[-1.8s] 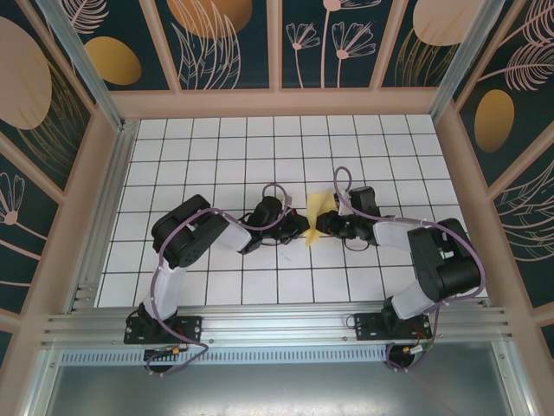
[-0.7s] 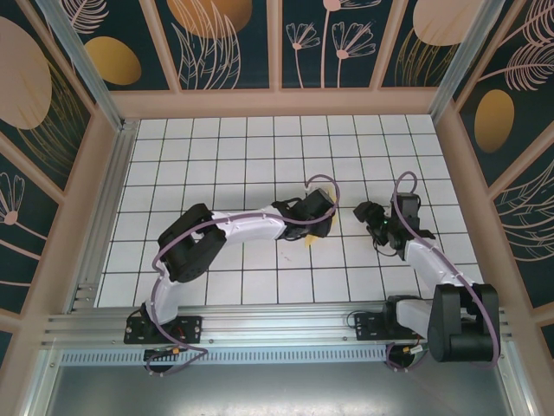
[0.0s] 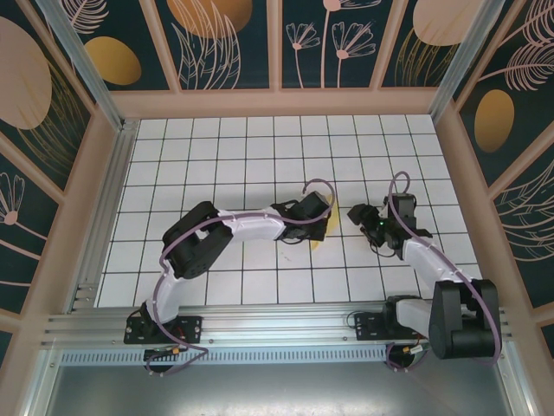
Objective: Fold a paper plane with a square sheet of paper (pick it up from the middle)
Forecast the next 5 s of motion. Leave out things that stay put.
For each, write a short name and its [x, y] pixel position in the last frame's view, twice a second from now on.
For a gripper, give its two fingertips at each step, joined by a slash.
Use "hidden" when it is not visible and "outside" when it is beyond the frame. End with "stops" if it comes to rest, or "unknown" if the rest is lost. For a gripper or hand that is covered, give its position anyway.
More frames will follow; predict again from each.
robot's left gripper: [318, 230]/[319, 230] [316, 232]/[316, 231] [318, 227]/[318, 227] [314, 224]/[318, 223] [312, 221]/[317, 220] stops
robot's right gripper: [350, 215]/[361, 228] [333, 225]/[338, 229] [324, 231]/[326, 232] [323, 229]/[324, 230] [323, 229]/[324, 229] [323, 228]/[324, 229] [323, 228]/[325, 230] [323, 228]/[325, 229] [323, 226]/[325, 228] [319, 226]/[325, 229] [314, 237]/[318, 239]

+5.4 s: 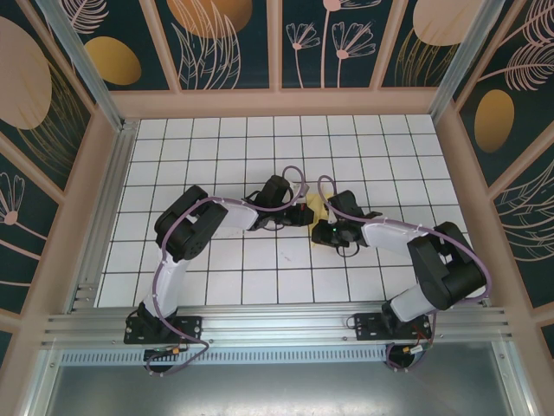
robot's right gripper: [314, 238]/[319, 238] [312, 236]/[320, 237] [311, 237]/[318, 238] [314, 240]/[317, 240] [317, 240]/[317, 240] [319, 241]/[319, 241] [319, 228]/[325, 229] [322, 230]/[324, 231] stops

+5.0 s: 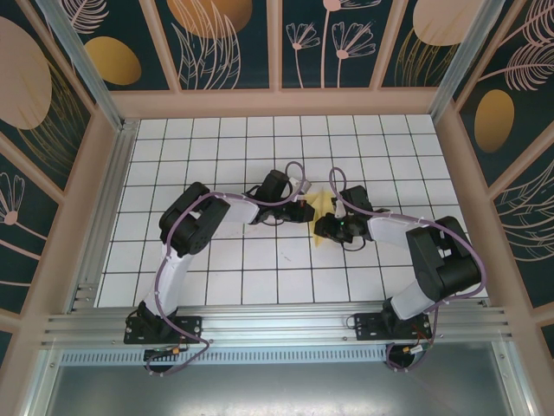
robot's left gripper: [316, 216]/[316, 216] [316, 216]/[316, 216] [316, 215]/[316, 215] [315, 213]/[315, 213] [305, 205]/[311, 205] [292, 198]/[299, 196] [306, 204]/[309, 204] [304, 205]/[304, 205] [306, 204]/[306, 204] stops

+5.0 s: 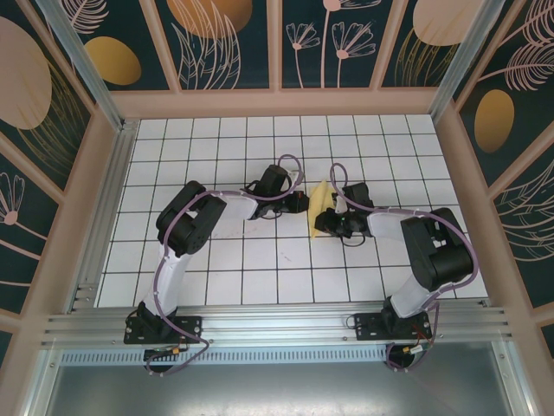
yellow folded paper: [322, 210] [323, 210] [323, 210] [323, 209] [325, 210] [325, 211] [327, 211] [328, 211] [331, 210] stops
robot's right gripper: [316, 227]/[320, 228] [316, 227]/[320, 228] [315, 226]/[320, 228] [317, 228]/[321, 229] [319, 229]/[321, 229] [320, 229]/[321, 229] [320, 229]/[321, 229] [320, 229]/[322, 229] [322, 225]/[327, 227] [337, 224]/[343, 227] [340, 227]/[343, 229]

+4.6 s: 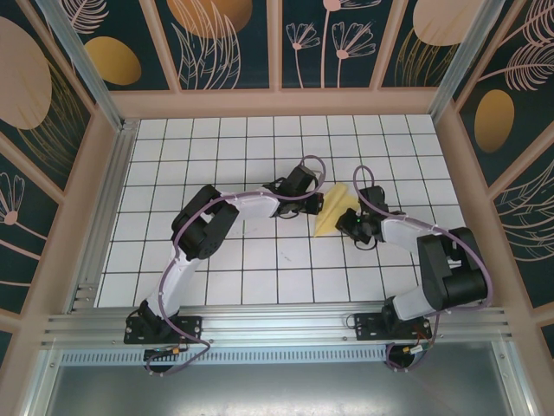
robot's left gripper: [319, 204]/[319, 204] [312, 208]/[312, 208] [321, 201]/[321, 201] [327, 206]/[327, 206] [329, 208]/[329, 208] [329, 207]/[330, 207] [329, 207]/[329, 207] [329, 207]/[329, 207] [328, 206]/[329, 206] [314, 204]/[321, 204] [318, 225]/[324, 224]
robot's right gripper: [339, 226]/[344, 229] [339, 227]/[343, 229] [339, 227]/[342, 229] [339, 228]/[342, 229] [339, 228]/[342, 229] [338, 225]/[342, 227] [333, 208]/[334, 208] [334, 217]/[334, 217] stops

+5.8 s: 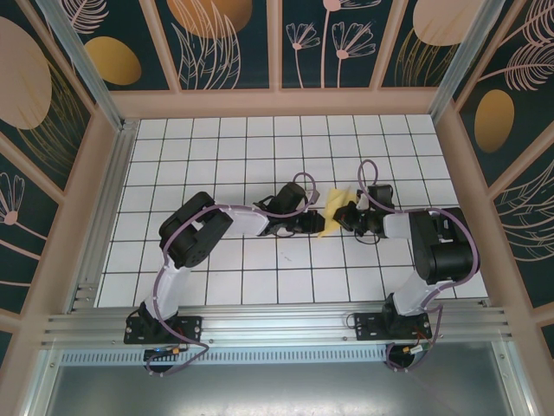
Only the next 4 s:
robot's left gripper: [322, 227]/[325, 227] [321, 226]/[321, 226] [321, 226]/[321, 226] [314, 222]/[316, 222] [316, 221]/[321, 221] [319, 219]/[325, 219] [322, 215]/[330, 216] [325, 219]/[325, 219] [325, 224]/[325, 224]
robot's right gripper: [334, 217]/[334, 217] [337, 213]/[337, 214] [331, 214]/[332, 215] [329, 214]/[330, 215] [329, 212]/[330, 213] [337, 206]/[337, 206] [342, 212]/[342, 212] [341, 212]/[341, 212] [334, 212]/[334, 212]

